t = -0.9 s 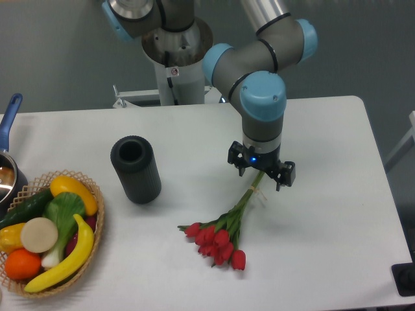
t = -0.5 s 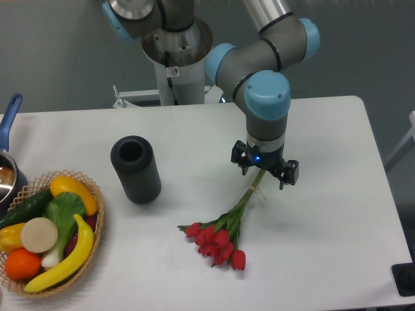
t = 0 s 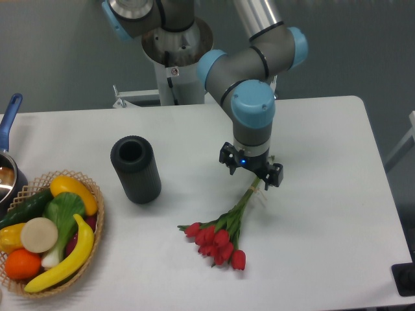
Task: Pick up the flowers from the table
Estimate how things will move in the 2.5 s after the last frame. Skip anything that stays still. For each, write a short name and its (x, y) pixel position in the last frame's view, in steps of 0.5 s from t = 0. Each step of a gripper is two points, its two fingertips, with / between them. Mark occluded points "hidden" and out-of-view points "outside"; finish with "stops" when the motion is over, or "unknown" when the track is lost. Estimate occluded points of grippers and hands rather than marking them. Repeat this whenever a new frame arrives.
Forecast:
bouquet of red tulips: (230, 222) (230, 222) (230, 222) (227, 220) (233, 217) (245, 216)
gripper: (267, 187)/(235, 173) (255, 197)/(225, 181) (257, 214)/(229, 197) (242, 217)/(227, 207) (232, 211)/(232, 211) (250, 206)/(250, 206)

